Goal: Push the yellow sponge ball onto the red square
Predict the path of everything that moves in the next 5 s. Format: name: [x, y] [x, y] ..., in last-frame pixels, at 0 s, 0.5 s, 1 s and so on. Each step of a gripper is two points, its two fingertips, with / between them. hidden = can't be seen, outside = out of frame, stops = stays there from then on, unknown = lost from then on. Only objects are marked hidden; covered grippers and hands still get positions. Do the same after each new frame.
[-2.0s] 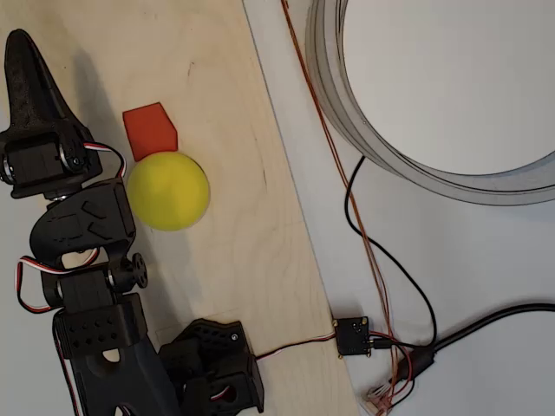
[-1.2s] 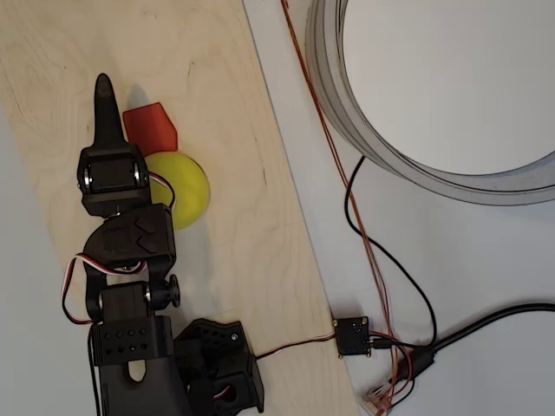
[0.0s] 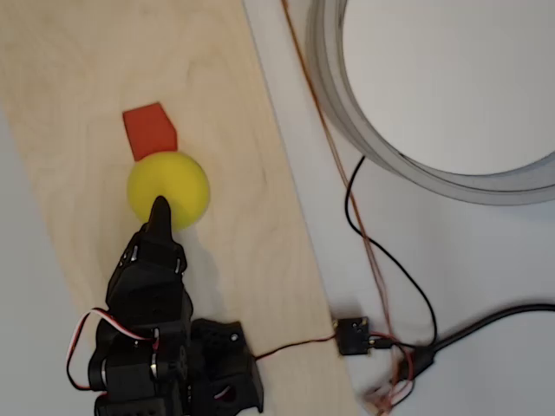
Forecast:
yellow sponge ball: [168, 191] [168, 191] [168, 190] [166, 178] [164, 167] [162, 157] [160, 150] [159, 142] [158, 133] [156, 124] [156, 121]
gripper: [150, 220]/[159, 202] [161, 219]/[171, 201] [164, 214]/[174, 197] [163, 206]/[173, 190] [153, 178]/[162, 162] [154, 167]/[163, 151] [155, 160]/[164, 143] [153, 151]/[162, 135] [152, 140]/[161, 124] [150, 126]/[159, 110] [149, 130]/[158, 114]

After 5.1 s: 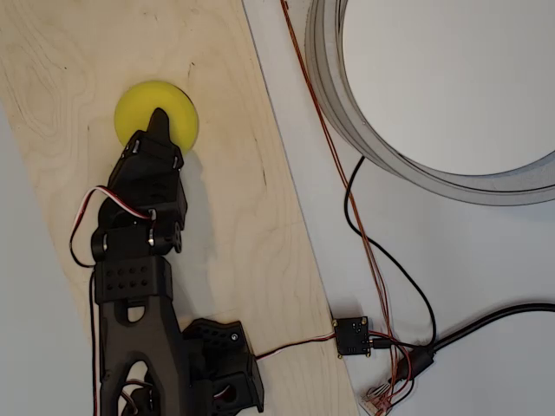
yellow sponge ball: [156, 121] [158, 120] [158, 120] [157, 120] [152, 128] [148, 134] stops
gripper: [149, 131]/[158, 114] [165, 122]/[174, 105] [187, 95]/[193, 76] [199, 92]/[205, 74] [197, 92]/[205, 75] [183, 94]/[192, 76] [186, 88]/[191, 69] [161, 79]/[162, 60] [70, 51]/[60, 40] [45, 50]/[10, 37] [38, 40]/[12, 33]

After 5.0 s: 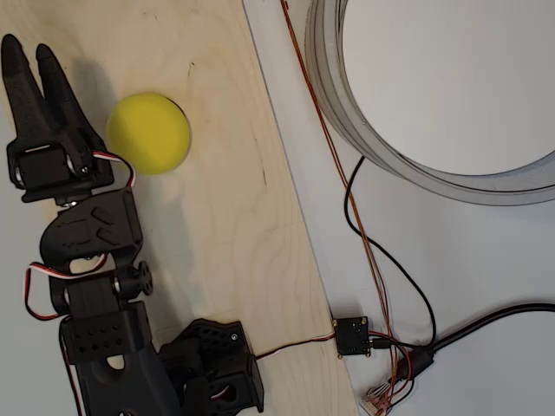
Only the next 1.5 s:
gripper: [38, 40]/[12, 33] [48, 38]/[44, 38] [50, 41]/[10, 39] [51, 43]/[50, 43]

